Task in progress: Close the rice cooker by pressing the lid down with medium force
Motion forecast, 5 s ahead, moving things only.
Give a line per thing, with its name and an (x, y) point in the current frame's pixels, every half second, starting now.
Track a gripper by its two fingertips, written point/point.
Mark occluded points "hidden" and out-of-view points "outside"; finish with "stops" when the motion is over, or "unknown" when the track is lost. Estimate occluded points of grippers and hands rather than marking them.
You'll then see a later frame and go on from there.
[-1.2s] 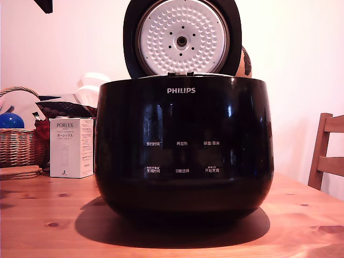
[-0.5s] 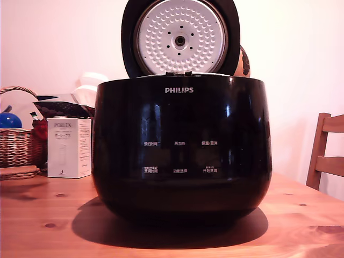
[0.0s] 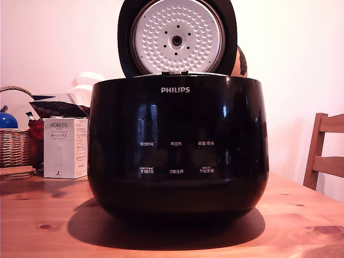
black rice cooker lid: (177, 35) (173, 34) (173, 33) (173, 34) (172, 37) (173, 38) (175, 39) (176, 40) (178, 48) (180, 48) (180, 44)
black robot gripper: outside (154, 18)/(158, 15) (152, 21)/(157, 18) (157, 23)/(161, 20) (164, 24)/(168, 21) (163, 25)/(168, 22) (167, 25)/(171, 23) (163, 28)/(168, 26) (152, 41)/(156, 39) (154, 41)/(159, 39) (149, 34)/(153, 32)

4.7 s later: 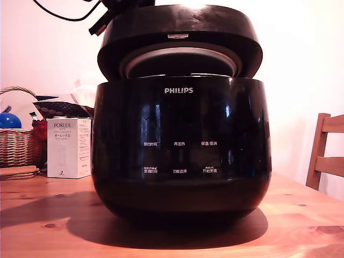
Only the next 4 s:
black rice cooker lid: (180, 48) (180, 42) (181, 51) (183, 60) (183, 61) (183, 62) stops
black robot gripper: (157, 39)/(161, 37) (143, 30)/(147, 28) (134, 38)/(139, 35) (145, 47)/(151, 45) (147, 48)/(154, 46) (148, 49)/(156, 47) (149, 50)/(156, 48) (145, 51)/(153, 49) (142, 52)/(150, 51)

